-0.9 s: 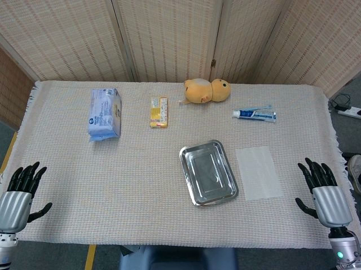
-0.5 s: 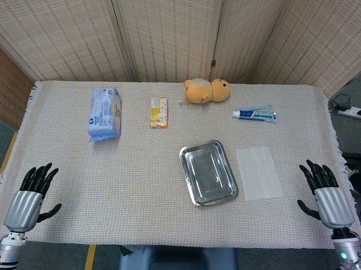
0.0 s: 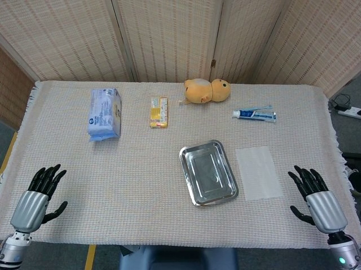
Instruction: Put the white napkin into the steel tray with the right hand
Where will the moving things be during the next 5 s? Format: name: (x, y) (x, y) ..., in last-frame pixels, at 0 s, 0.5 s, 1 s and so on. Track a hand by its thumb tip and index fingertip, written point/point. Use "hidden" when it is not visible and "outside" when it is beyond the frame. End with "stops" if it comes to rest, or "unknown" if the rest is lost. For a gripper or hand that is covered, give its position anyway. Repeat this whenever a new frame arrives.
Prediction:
white napkin: (258, 173) (258, 173) (258, 173) (258, 173) (258, 173) (258, 173) (258, 173) (257, 175) (254, 172) (249, 164) (231, 157)
left robot hand: (67, 202)/(65, 170) (64, 201)/(62, 170) (61, 199)/(58, 168) (59, 198)/(55, 167) stops
right robot hand: (291, 206)/(289, 172) (286, 211)/(281, 187) (284, 208)/(277, 190) (282, 203)/(274, 187) (277, 201)/(266, 180) (274, 198)/(262, 177) (272, 198)/(261, 178) (271, 198)/(262, 182) (267, 191)/(261, 180) (257, 178)/(253, 169) (240, 165)/(235, 156)

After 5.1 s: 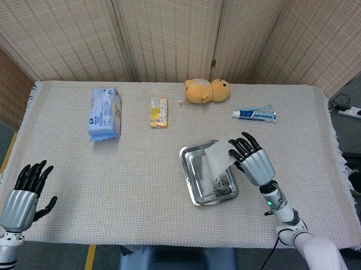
white napkin: (224, 155) (208, 164) (208, 167) (207, 170) (207, 173) stops
right robot hand: (235, 163)/(230, 154) (221, 170)/(214, 161) (223, 180)/(216, 171) (225, 188)/(211, 165) (218, 199)/(204, 169) (217, 196)/(201, 166) (213, 199)/(199, 171) (215, 197)/(200, 169) (219, 197)/(202, 171) (221, 194)/(205, 167) (260, 190)/(252, 158)

